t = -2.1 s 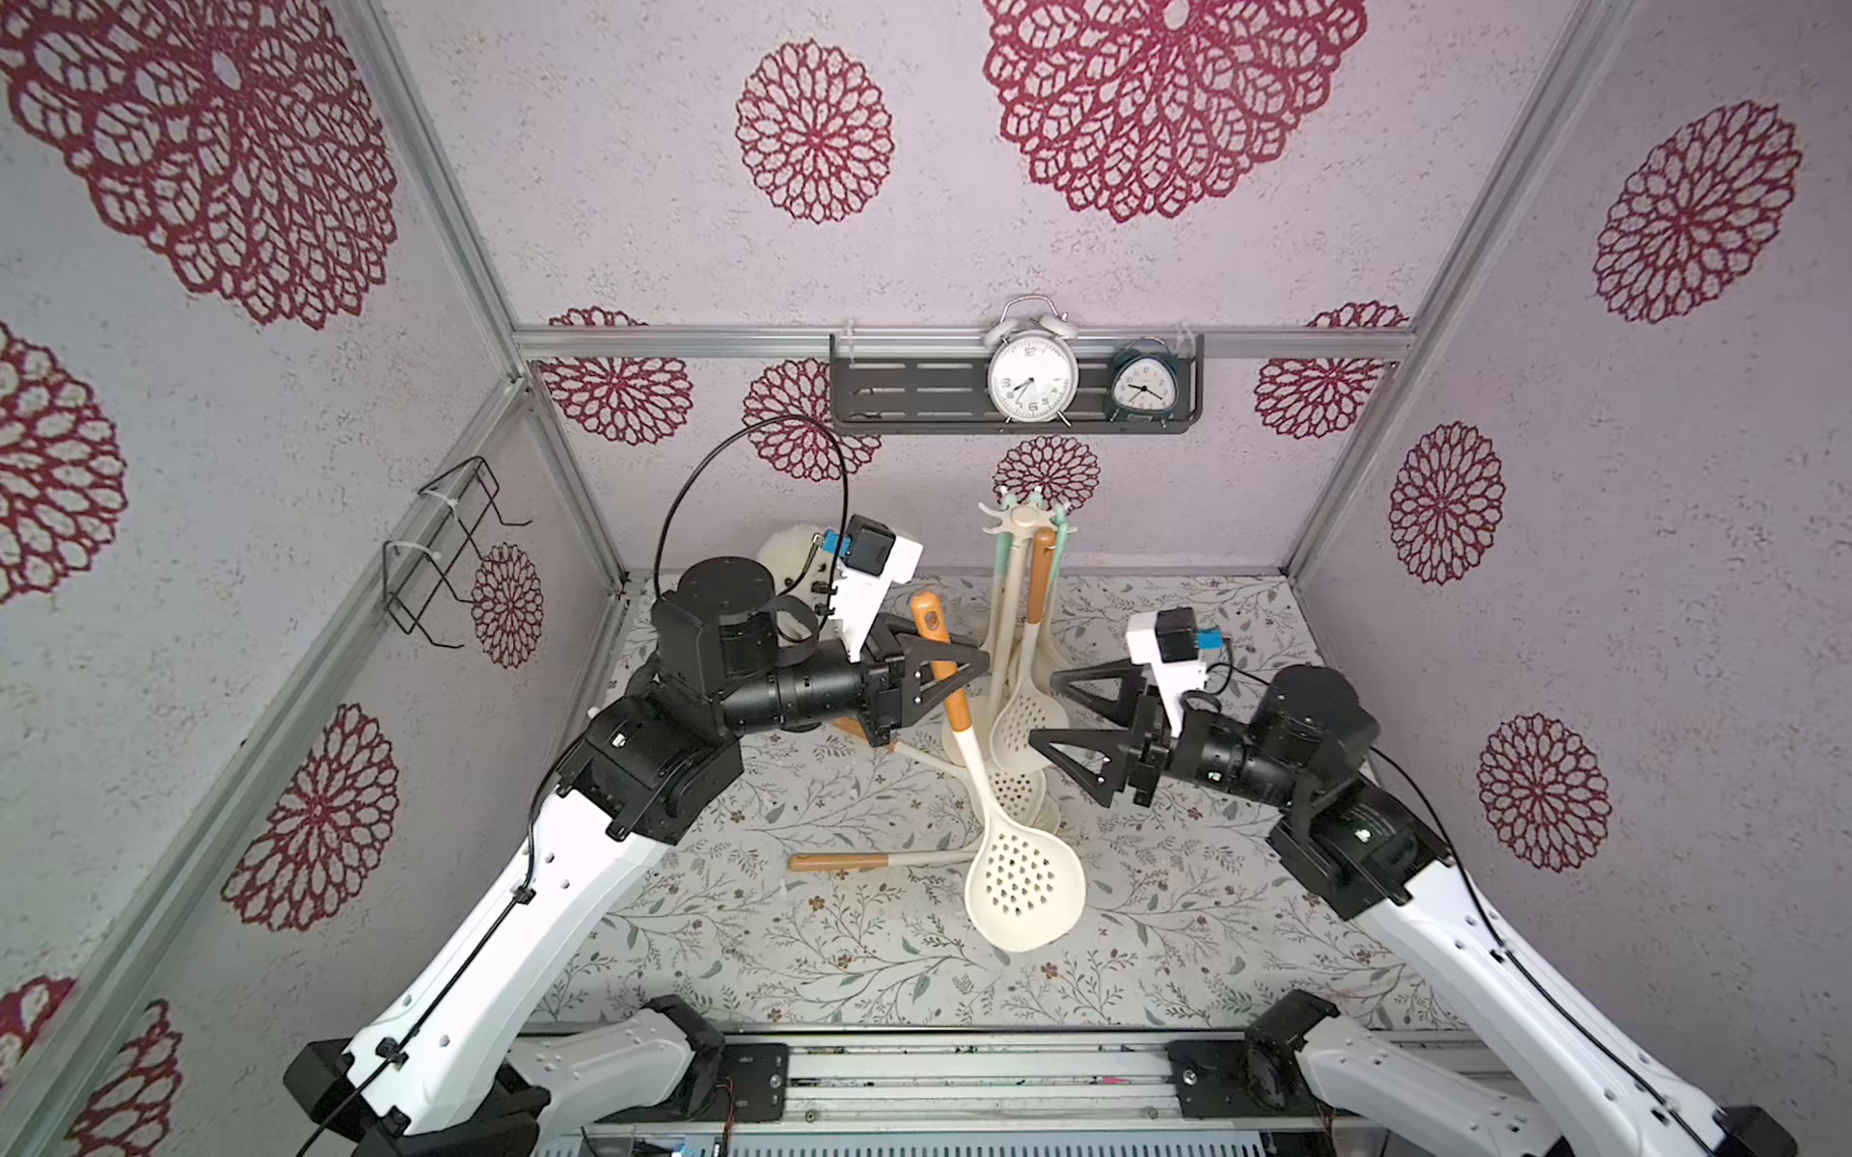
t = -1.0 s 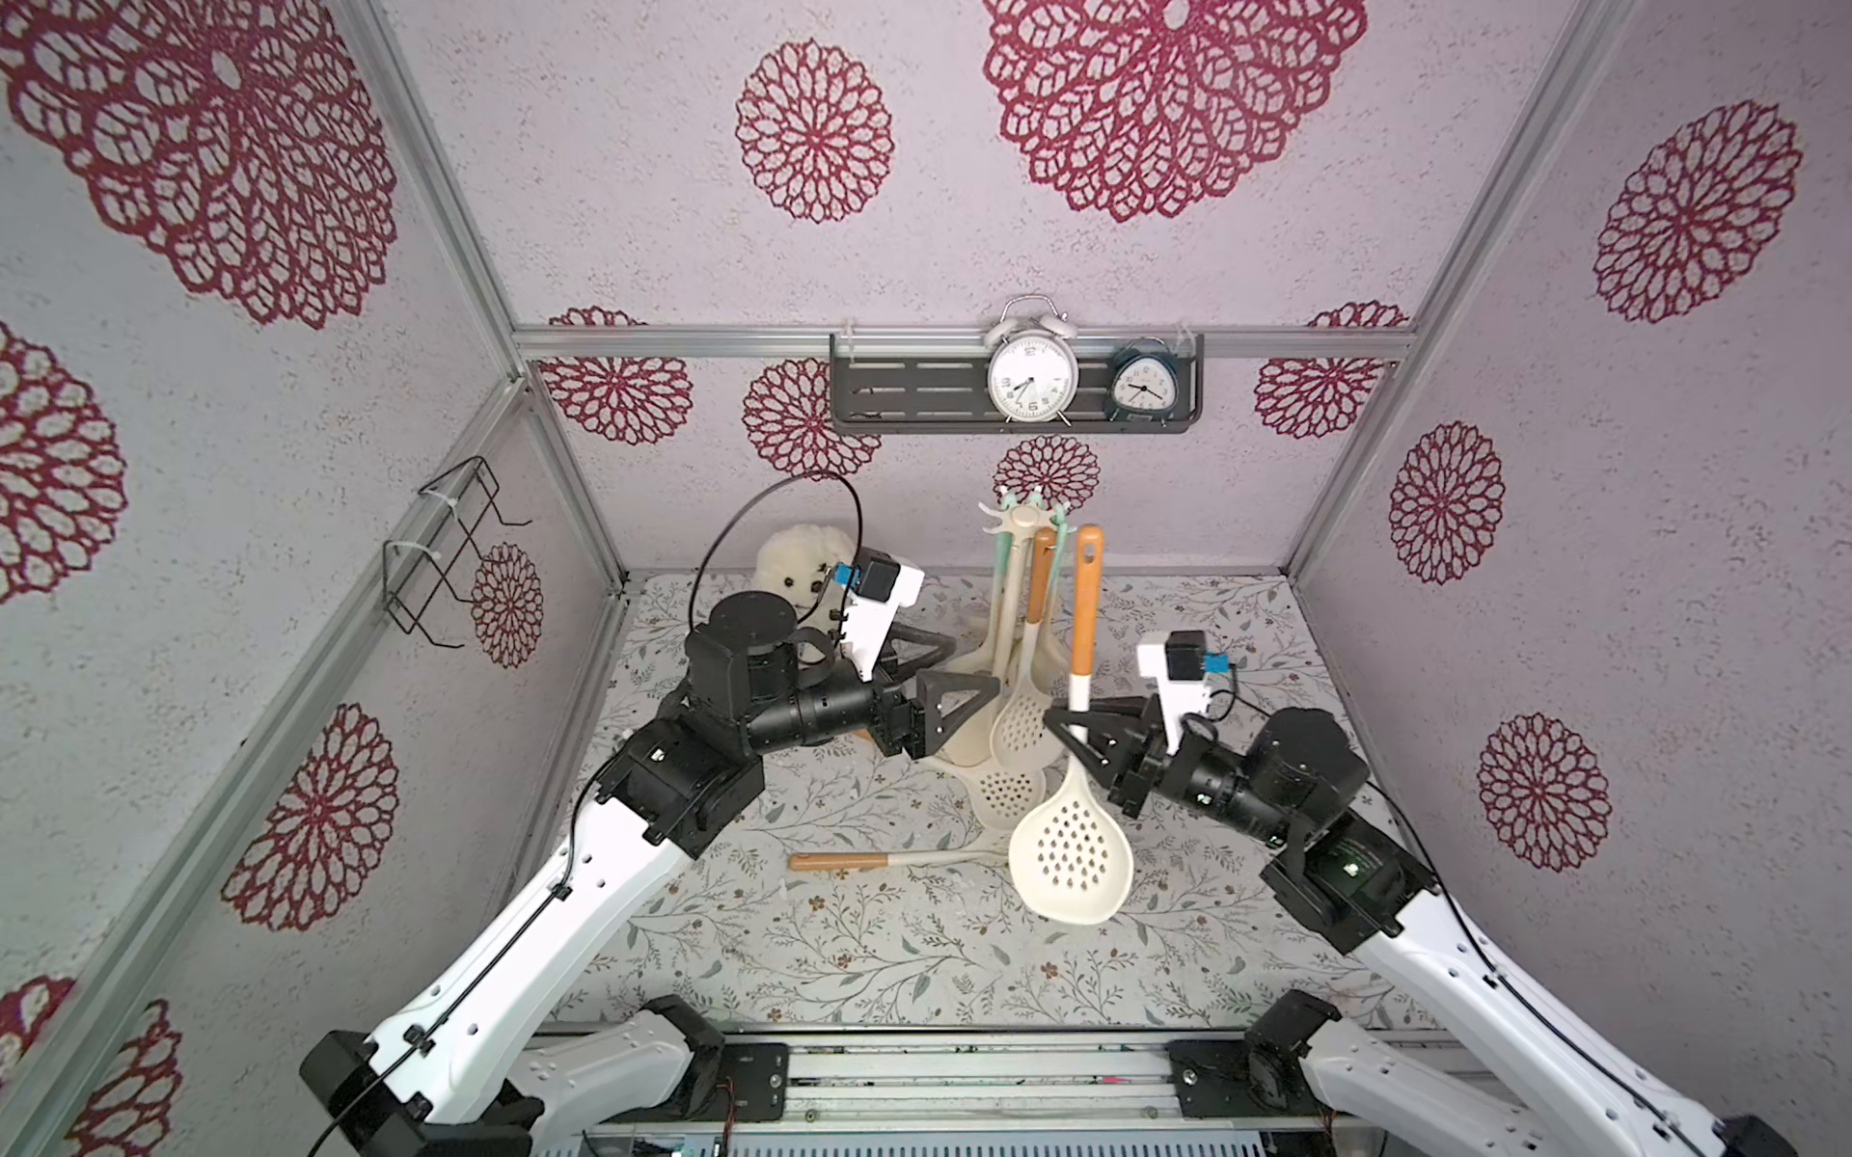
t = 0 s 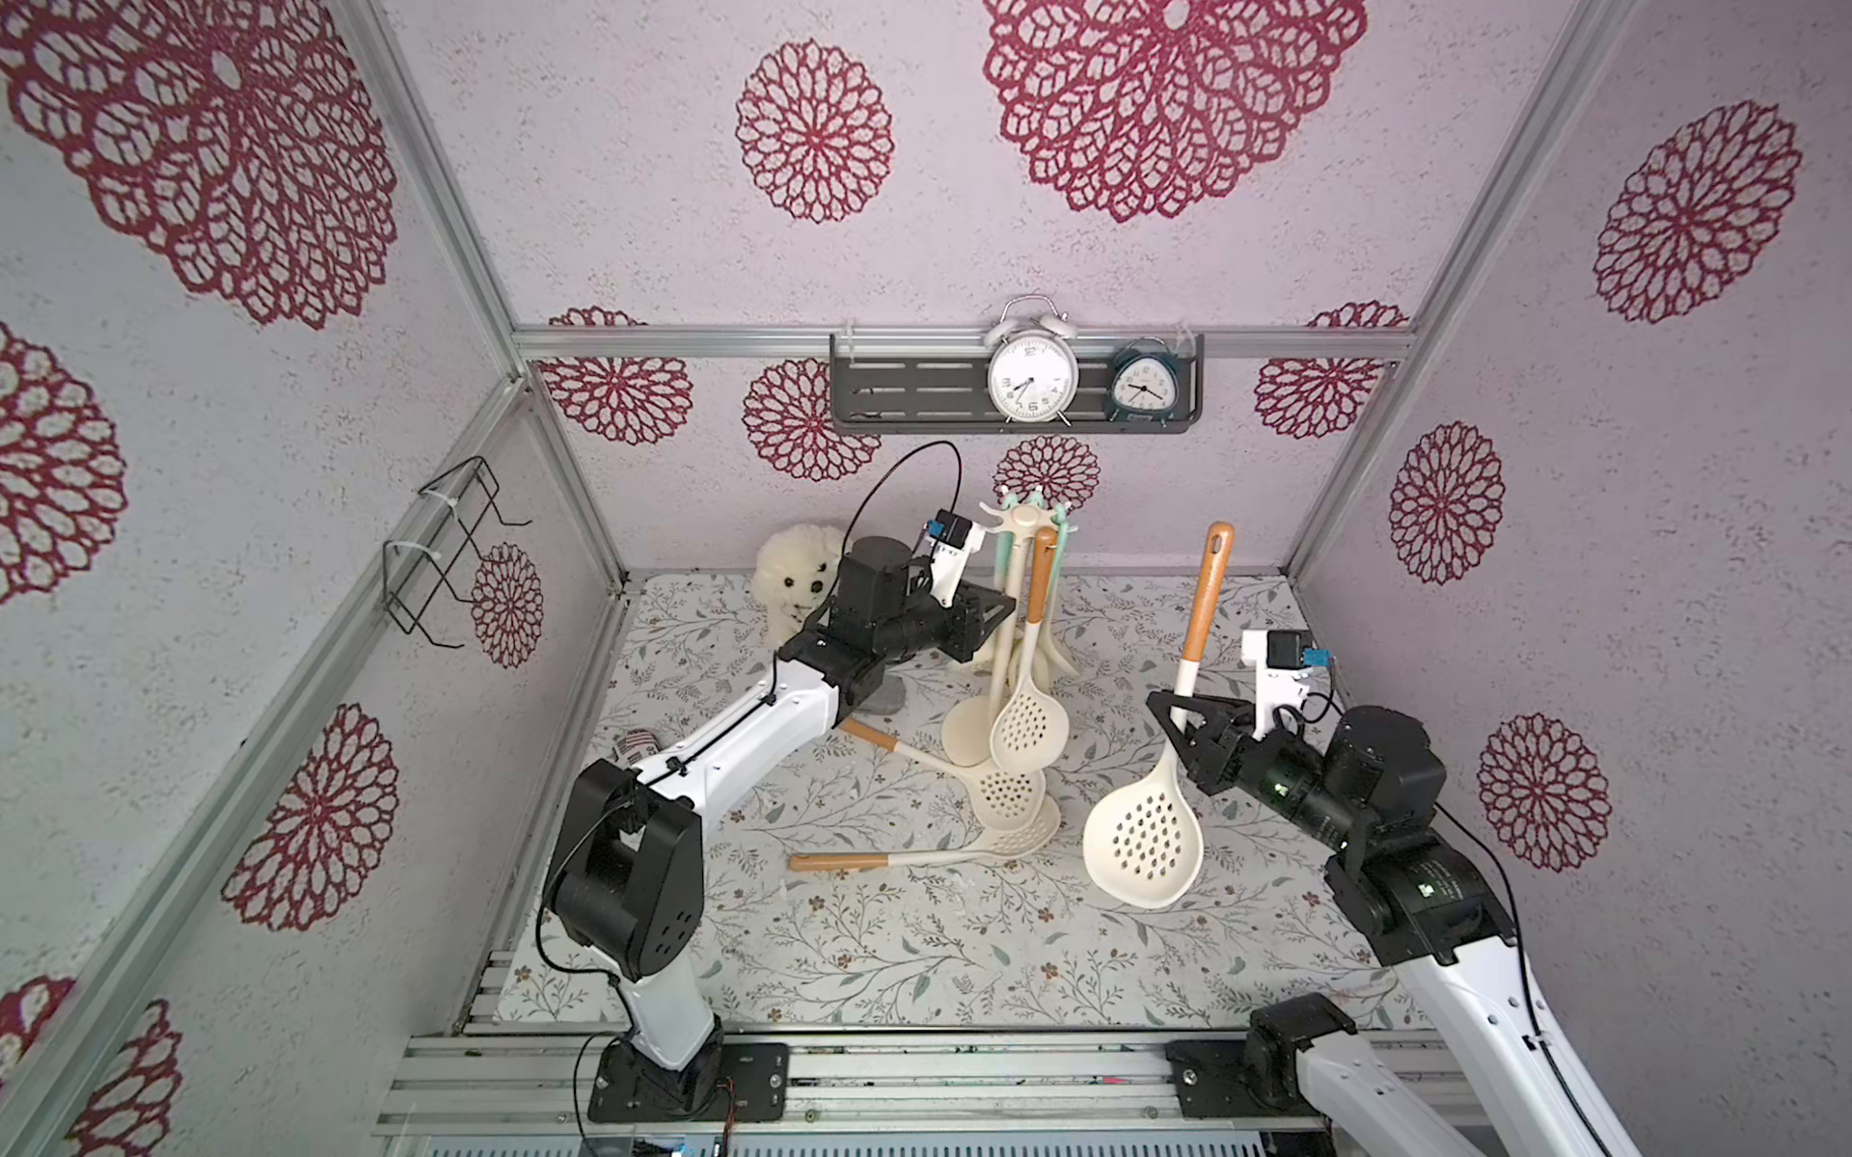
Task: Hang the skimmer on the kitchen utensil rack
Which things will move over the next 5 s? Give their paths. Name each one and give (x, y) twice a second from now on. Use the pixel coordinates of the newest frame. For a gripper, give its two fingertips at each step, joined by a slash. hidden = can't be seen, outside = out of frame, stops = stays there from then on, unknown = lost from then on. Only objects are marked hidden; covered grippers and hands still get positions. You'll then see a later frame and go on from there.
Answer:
cream skimmer with wooden handle: (1163, 735) (1163, 738) (1163, 740) (1161, 743) (1160, 745) (1161, 753) (1166, 758) (1169, 764) (1152, 749) (1079, 737) (1037, 760)
cream utensil rack: (1010, 636) (1007, 635) (1004, 633) (994, 629) (976, 627) (956, 625) stops
cream skimmer with wooden handle: (1030, 659) (1032, 657) (1033, 654) (1017, 650) (1012, 643) (997, 624) stops
robot's left gripper: (998, 596)/(1012, 603) (1007, 593)/(1027, 603) (1012, 597)/(1028, 606) (996, 591)/(1011, 599) (969, 591)/(987, 596) (938, 582)/(955, 581) (929, 597)/(949, 591) (903, 622)/(972, 599) (918, 661)/(993, 663) (903, 592)/(964, 617) (970, 610)/(1009, 638)
robot's right gripper: (1151, 697)/(1159, 696) (1152, 702)/(1160, 701) (1151, 703)/(1159, 701) (1150, 702)/(1157, 700) (1148, 706)/(1155, 705) (1150, 714)/(1157, 712) (1153, 720)/(1161, 719) (1160, 724)/(1169, 723) (1128, 715)/(1135, 711) (1043, 710)/(1045, 703) (986, 742)/(986, 733)

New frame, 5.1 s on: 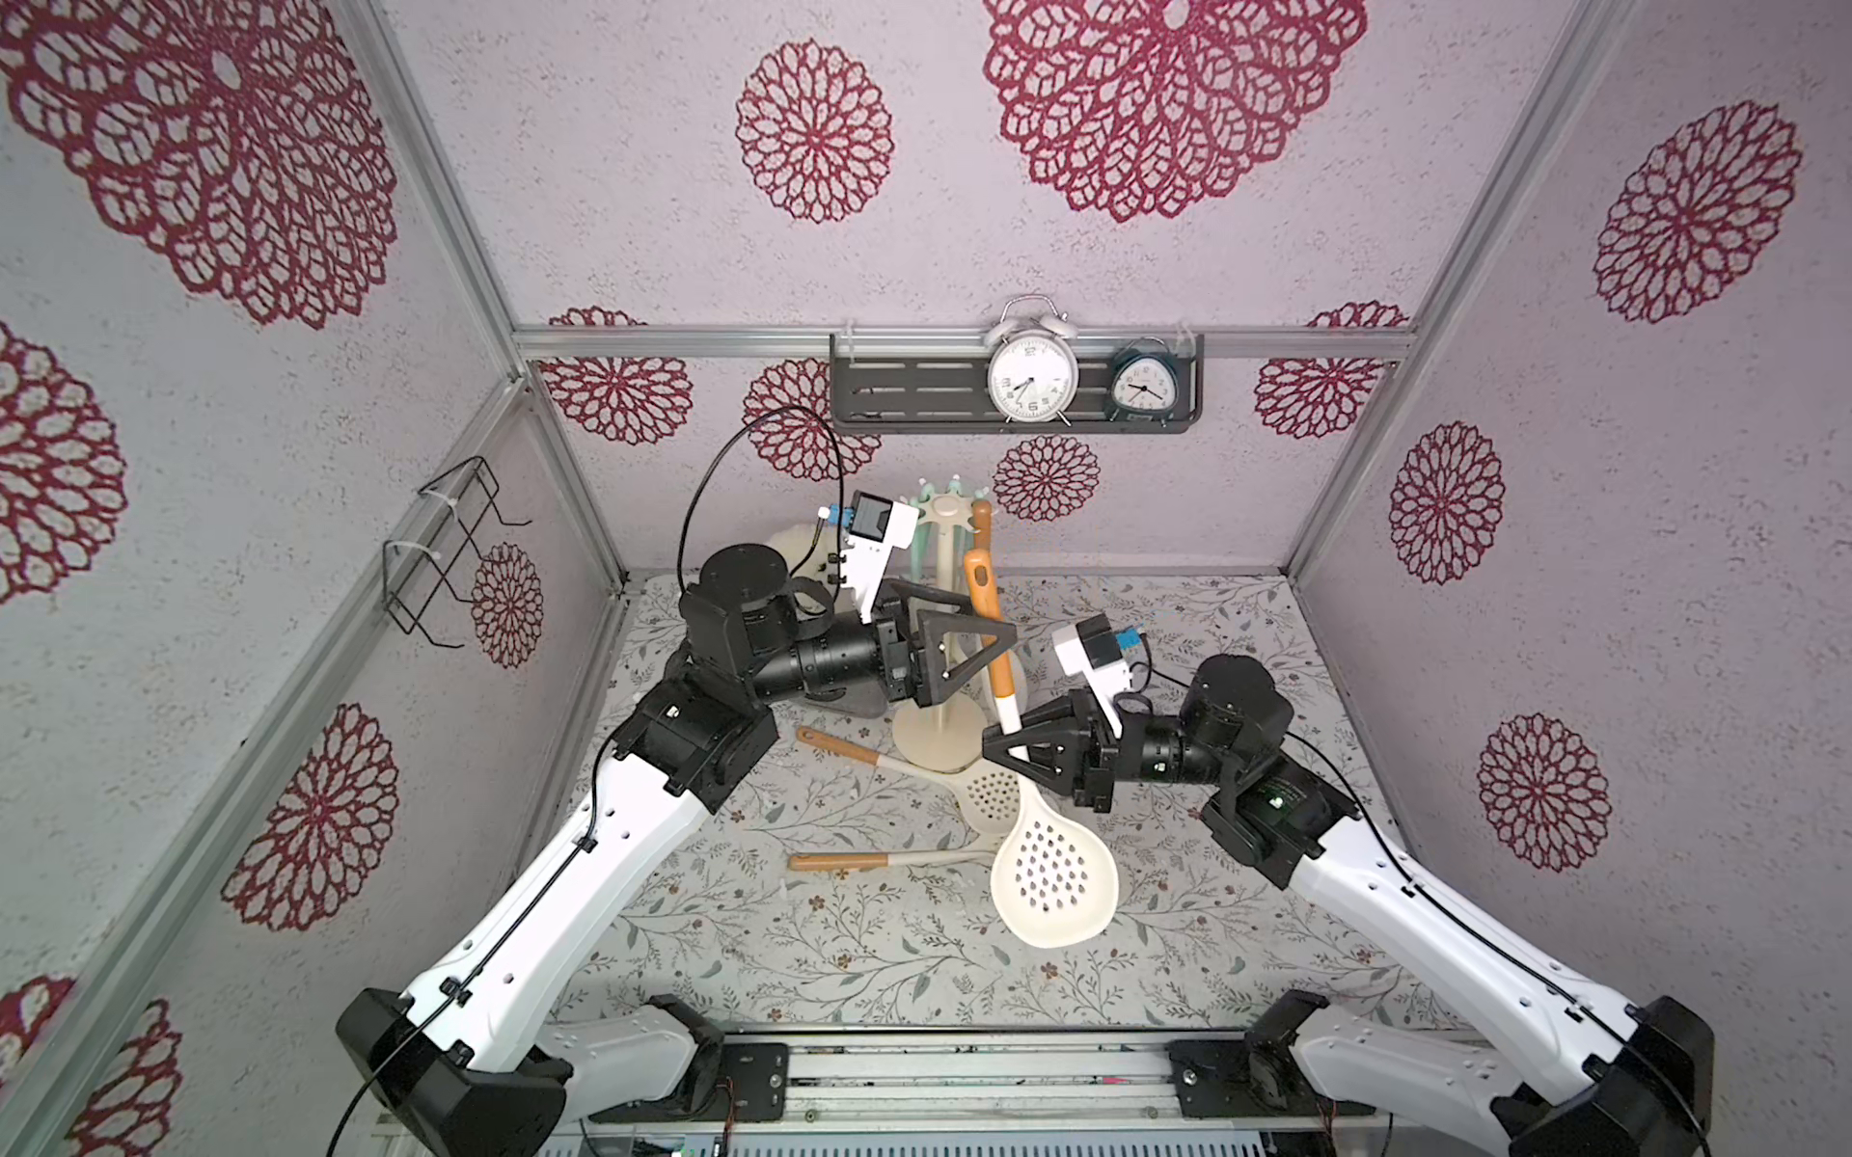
cream skimmer with wooden handle: (1030, 767) (1028, 774) (1017, 766) (1003, 753) (1010, 747) (1068, 739) (1059, 702) (1058, 713) (1056, 724) (1052, 718) (1047, 709)
robot's left gripper: (975, 604)/(1011, 632) (993, 593)/(997, 597) (935, 597)/(946, 600) (923, 599)/(934, 600) (905, 603)/(941, 608) (829, 659)/(892, 662) (841, 737)/(904, 735) (848, 735)/(910, 734) (856, 739)/(920, 740) (864, 686)/(931, 690) (867, 680)/(933, 686)
robot's right gripper: (983, 749)/(983, 739) (978, 762)/(977, 752) (969, 726)/(1007, 670) (907, 682)/(936, 652) (920, 673)/(934, 661) (1029, 643)/(1044, 638) (995, 613)/(1009, 607) (989, 621)/(1004, 615) (981, 633)/(995, 627) (996, 603)/(1010, 598) (989, 617)/(1003, 611)

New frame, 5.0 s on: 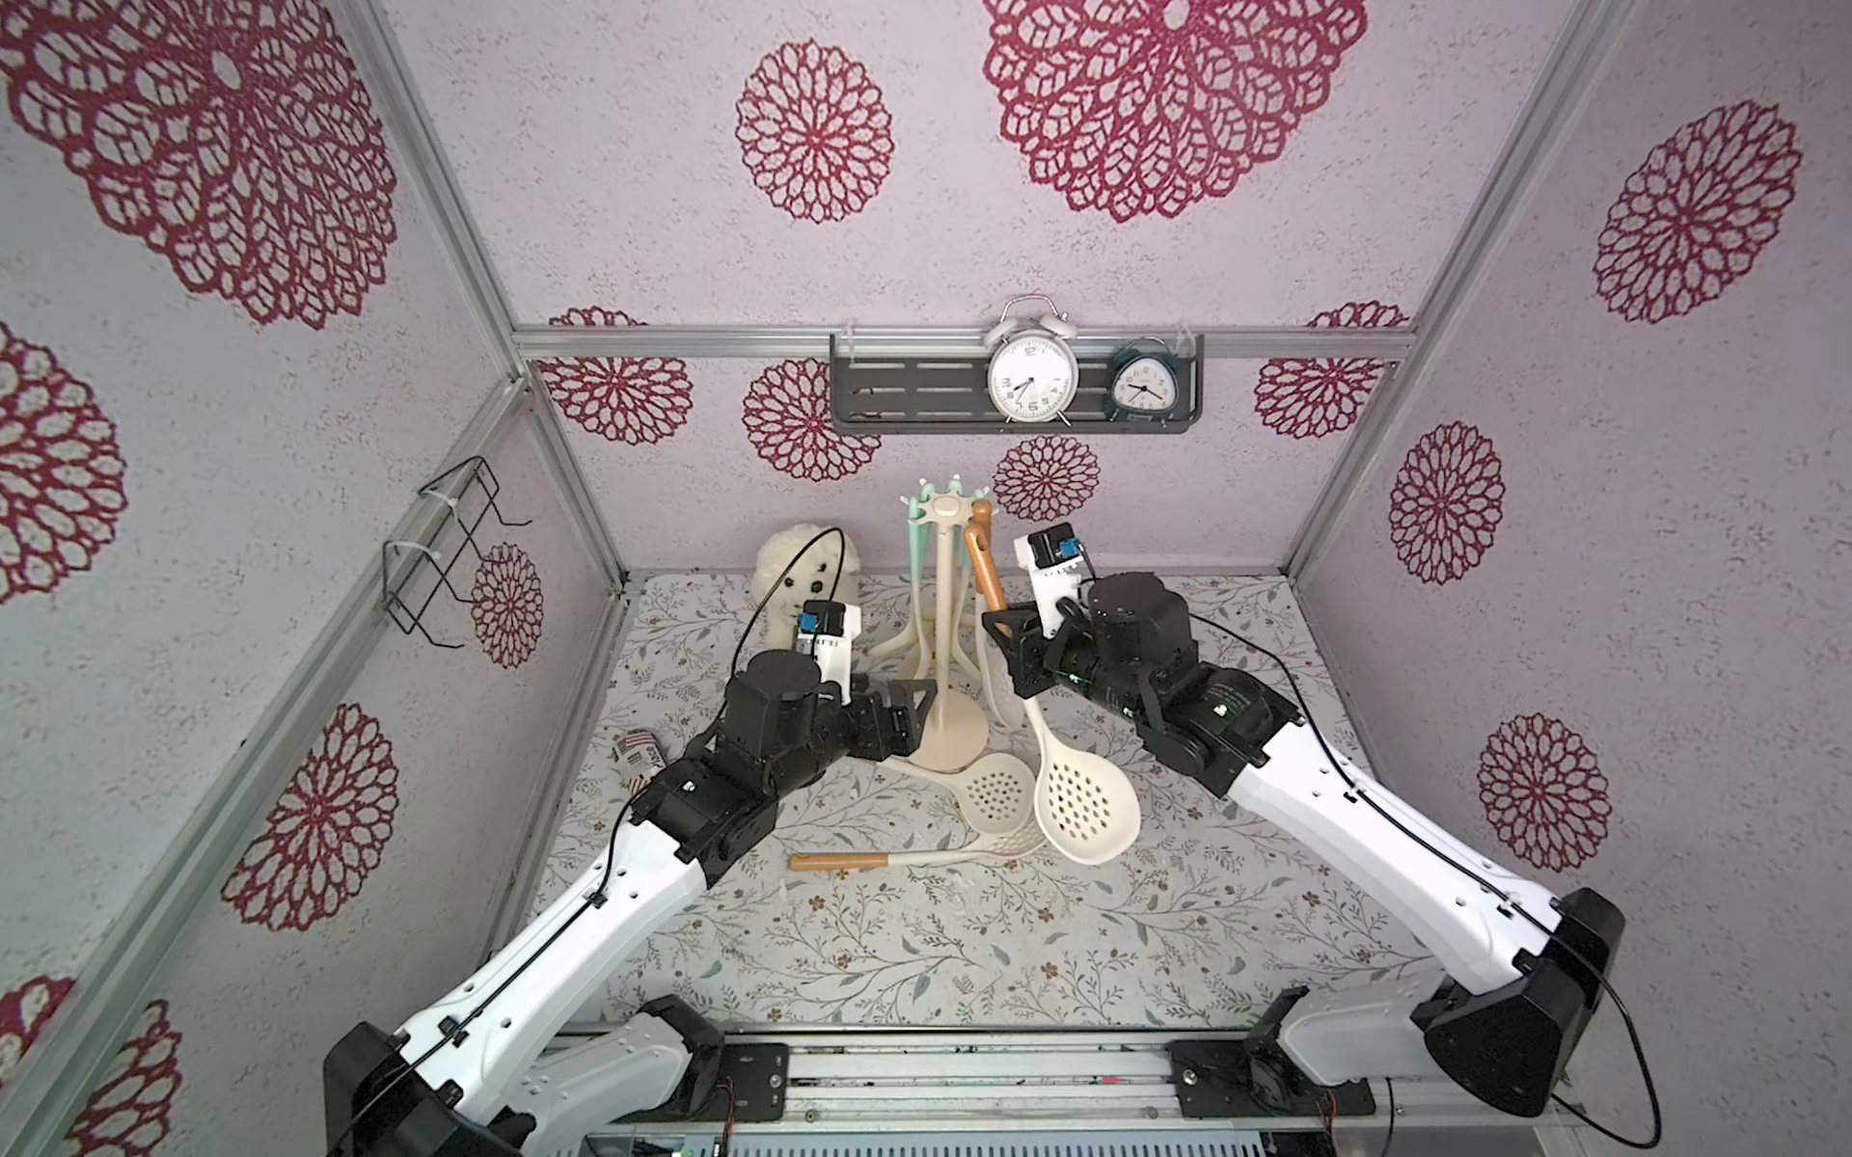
cream skimmer with wooden handle: (1047, 709) (1035, 713) (1046, 709) (1049, 699) (1045, 698) (1028, 693) (1001, 686) (981, 674) (969, 648) stops
robot's left gripper: (867, 680)/(933, 686) (868, 680)/(934, 686) (858, 643)/(924, 648) (846, 550)/(915, 554) (850, 555)/(918, 558) (847, 538)/(915, 539) (859, 548)/(927, 549) (866, 566)/(935, 568) (885, 566)/(951, 575) (848, 696)/(918, 702) (833, 810)/(897, 796)
robot's right gripper: (989, 617)/(1003, 611) (977, 627)/(991, 621) (999, 627)/(1013, 621) (991, 608)/(1005, 603) (994, 609)/(1008, 604) (983, 605)/(996, 600) (967, 610)/(979, 604) (956, 603)/(969, 597) (953, 627)/(995, 608) (1029, 748)/(1072, 743) (1021, 801)/(1052, 804)

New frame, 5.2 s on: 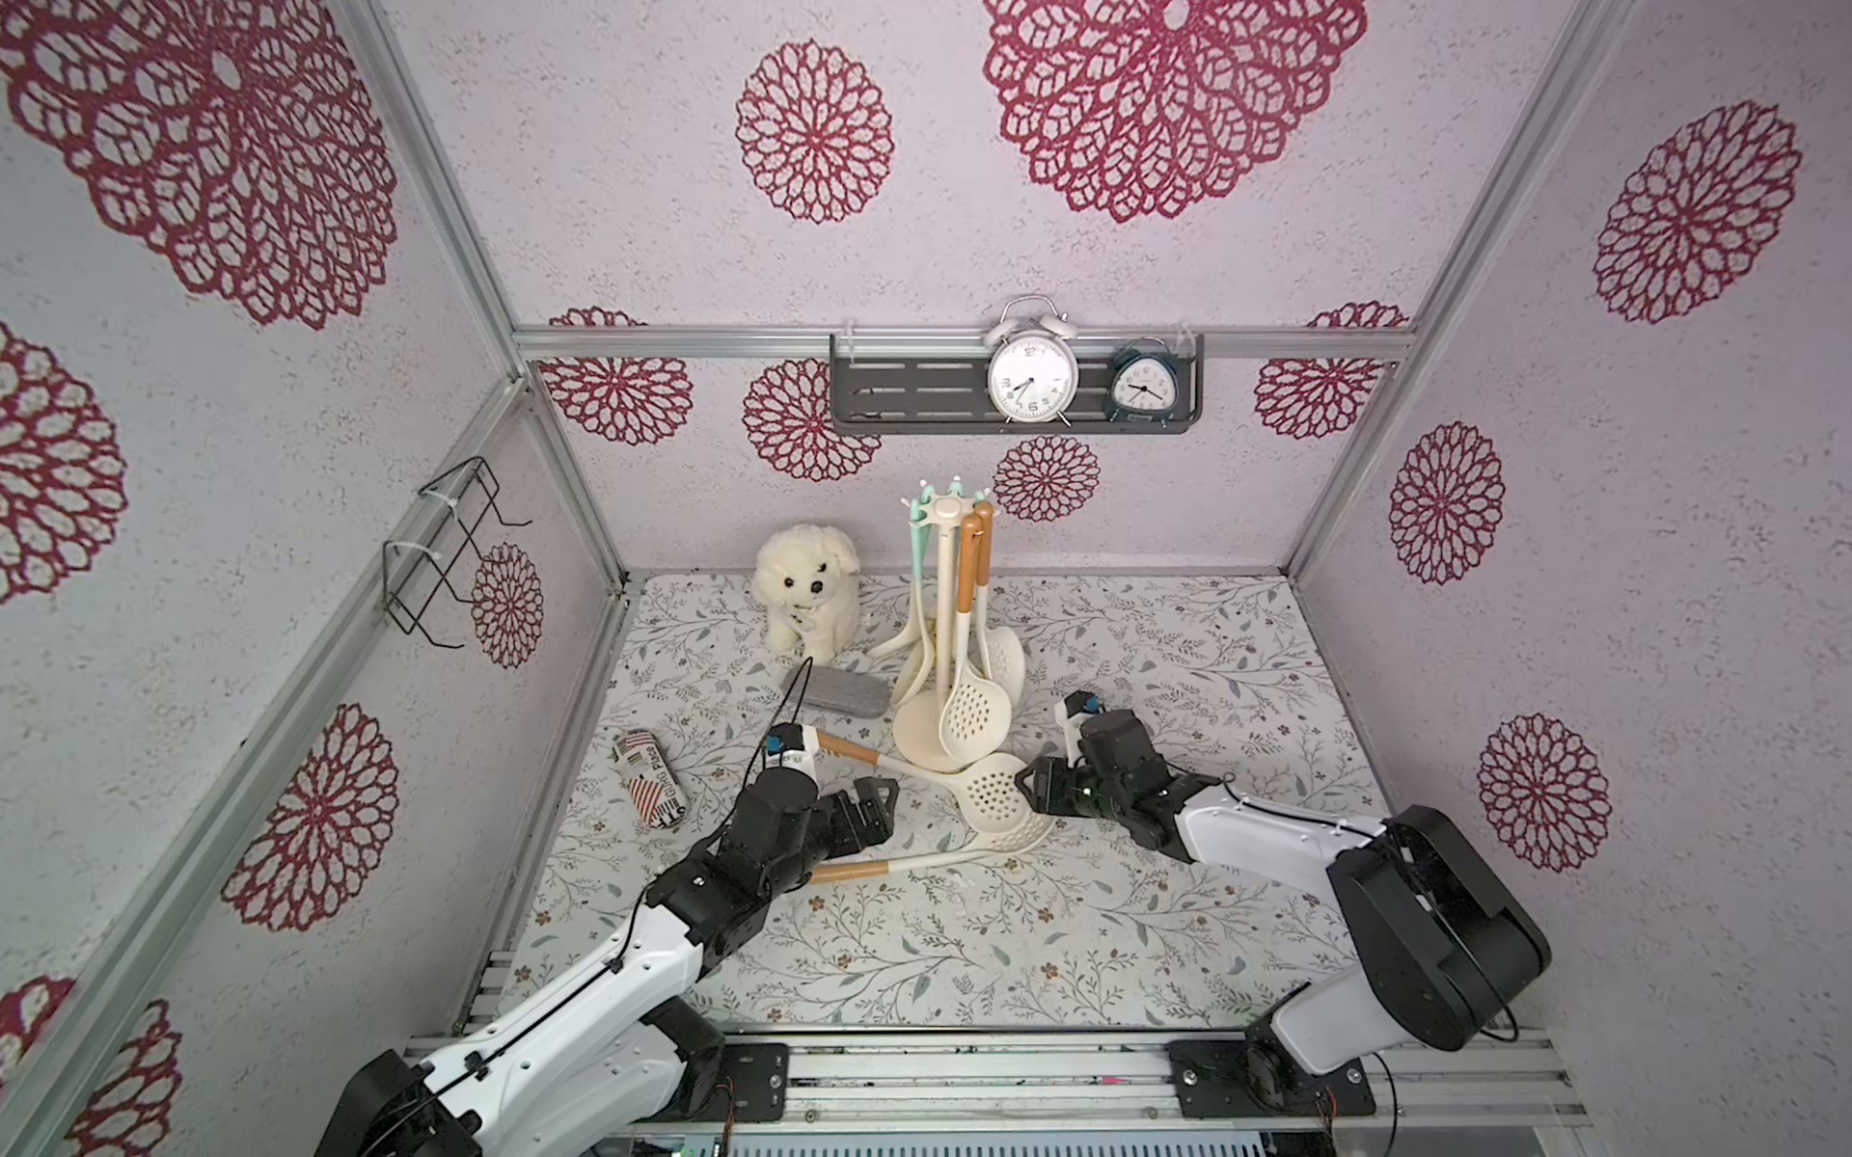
cream skimmer with wooden handle: (929, 772) (919, 778) (898, 781) (878, 772) (874, 753) (877, 745) (891, 762) stops
robot's left gripper: (832, 802)/(894, 786) (796, 781)/(853, 754) (740, 778)/(798, 743) (765, 754)/(820, 725) (790, 702)/(829, 681) (806, 645)/(816, 642) (893, 657)/(901, 662) (909, 652)/(915, 658) (875, 627)/(920, 646) (838, 621)/(903, 631) (869, 615)/(914, 622)
robot's right gripper: (1017, 779)/(1045, 782) (1005, 775)/(1008, 775) (985, 786)/(988, 786) (972, 794)/(974, 794) (974, 779)/(977, 779) (985, 780)/(1011, 773) (943, 769)/(955, 718) (879, 769)/(877, 741) (870, 749)/(873, 742) (893, 740)/(902, 734) (887, 740)/(896, 734)

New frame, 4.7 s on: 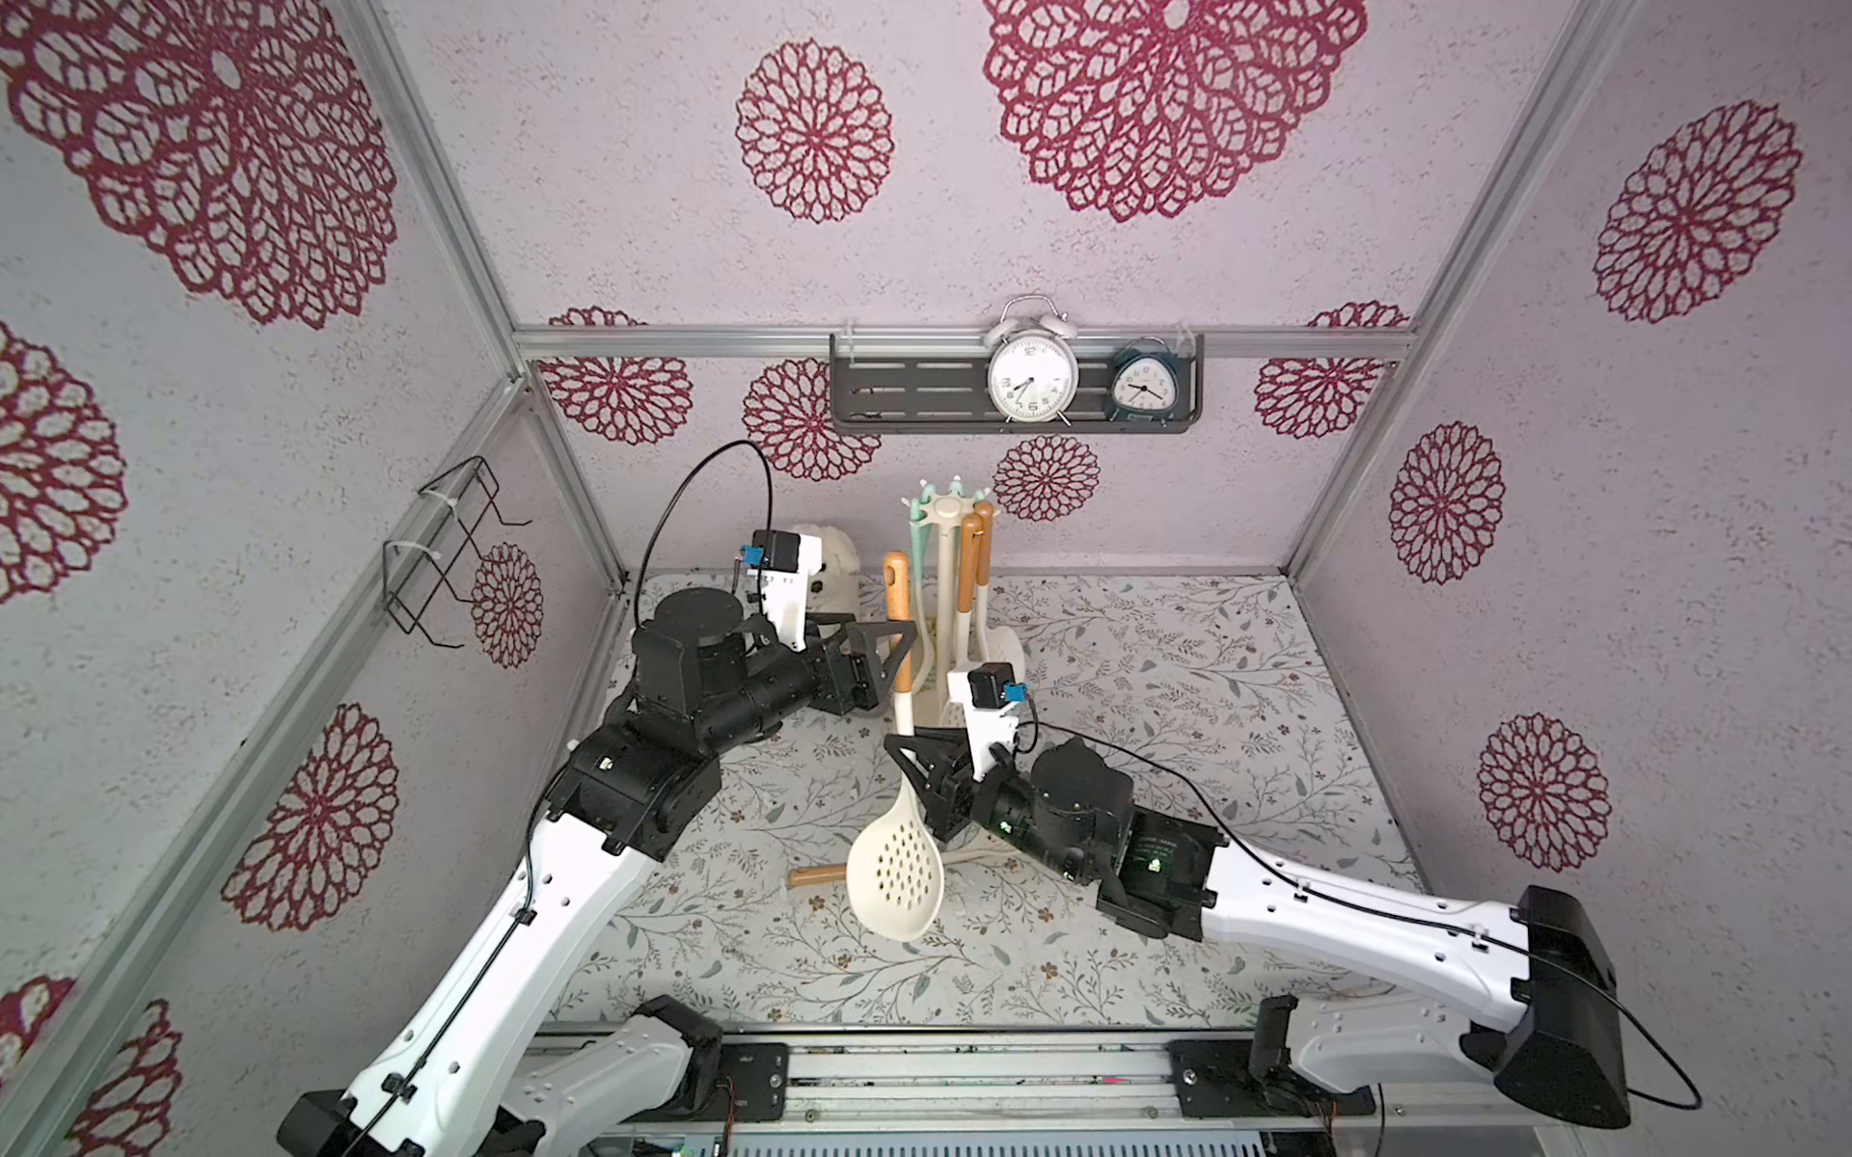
cream skimmer with wooden handle: (897, 767) (894, 764) (888, 764) (876, 759) (864, 754) (863, 740) (870, 721) (885, 710) (924, 685) (929, 659) (929, 662)
robot's left gripper: (855, 620)/(913, 628) (876, 617)/(921, 624) (885, 629)/(926, 635) (905, 638)/(918, 640) (902, 626)/(918, 629) (911, 608)/(927, 612) (923, 603)/(939, 606) (926, 599)/(942, 603) (935, 591)/(950, 595) (917, 586)/(962, 599) (884, 606)/(952, 628)
robot's right gripper: (888, 740)/(897, 734) (889, 737)/(898, 732) (886, 736)/(895, 731) (885, 737)/(906, 728) (1041, 681)/(1077, 681) (1068, 694)/(1097, 693) (1071, 699)/(1101, 697) (1072, 709)/(1101, 707) (1073, 716)/(1102, 715) (1078, 718)/(1107, 716) (1086, 736)/(1124, 738)

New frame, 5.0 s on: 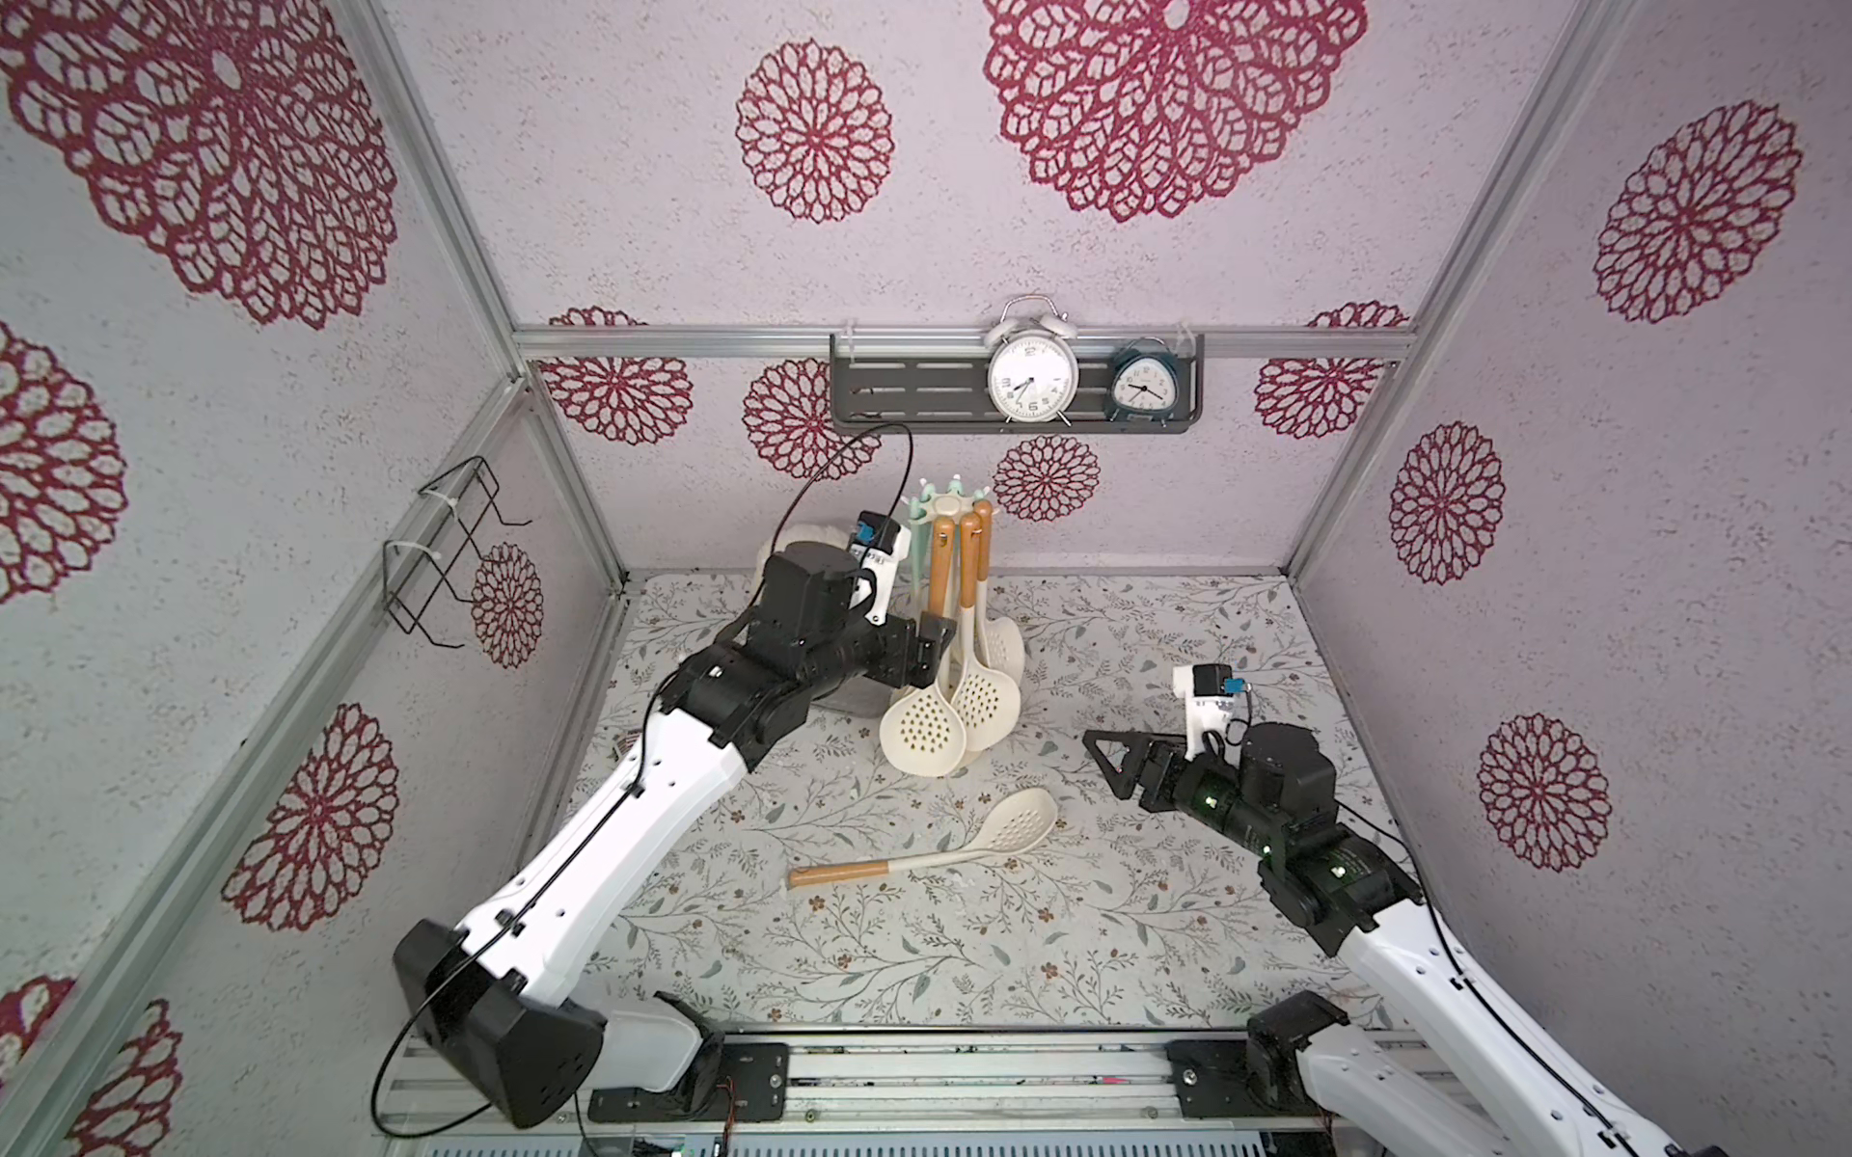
cream skimmer with wooden handle: (935, 848) (935, 848) (935, 848) (937, 850) (980, 766) (999, 714) (981, 703) (955, 720) (937, 781) (952, 798) (948, 764)
robot's left gripper: (884, 606)/(952, 628) (788, 678)/(864, 701) (789, 743)/(858, 755) (778, 742)/(847, 748) (763, 710)/(836, 700) (812, 677)/(867, 663) (836, 651)/(881, 635) (860, 641)/(870, 638) (888, 654)/(899, 661) (919, 664)/(926, 673) (875, 630)/(916, 659)
robot's right gripper: (1086, 736)/(1124, 738) (1043, 803)/(1084, 810) (1018, 818)/(1054, 827) (1031, 828)/(1035, 829) (1080, 773)/(1083, 774) (1108, 741)/(1110, 743) (1078, 741)/(1080, 743) (1087, 737)/(1106, 756) (1011, 745)/(1056, 684) (938, 813)/(938, 763) (931, 764)/(932, 757)

